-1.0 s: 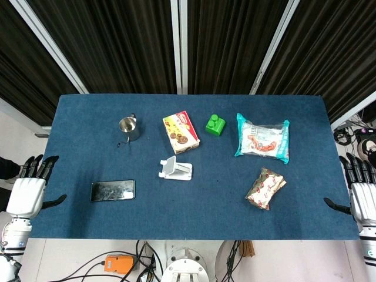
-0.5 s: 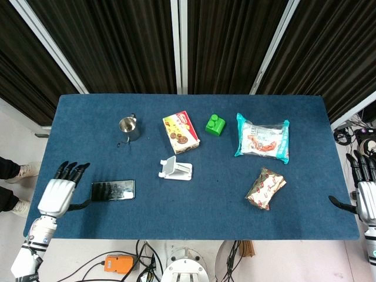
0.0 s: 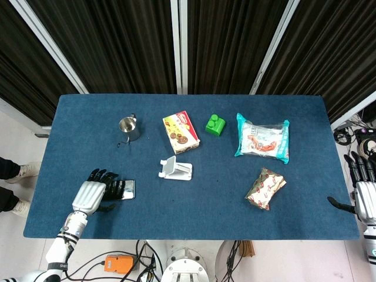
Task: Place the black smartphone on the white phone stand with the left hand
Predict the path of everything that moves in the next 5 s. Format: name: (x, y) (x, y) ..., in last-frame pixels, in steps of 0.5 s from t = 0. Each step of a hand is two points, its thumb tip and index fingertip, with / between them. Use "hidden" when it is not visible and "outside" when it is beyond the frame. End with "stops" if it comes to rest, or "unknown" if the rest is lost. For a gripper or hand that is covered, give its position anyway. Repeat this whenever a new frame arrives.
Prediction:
black smartphone: (113, 190) (113, 190) (113, 189) (115, 187) (118, 184) (125, 175) (147, 166) (168, 161) (173, 160) (173, 162) (172, 164)
left robot hand: (115, 205)/(118, 175) (119, 202)/(122, 176) (119, 200)/(121, 177) (121, 199)/(124, 175) (125, 195)/(127, 172) (130, 187)/(133, 163) (152, 177)/(153, 153) (174, 170)/(173, 148) (178, 171)/(179, 148) (178, 172)/(179, 150) (177, 176)/(177, 146)
right robot hand: (327, 197)/(344, 155) (329, 198)/(346, 156) (329, 199)/(347, 157) (330, 200)/(348, 158) (330, 200)/(349, 158) (332, 200)/(352, 158) (336, 200)/(356, 157) (339, 202)/(361, 160) stops

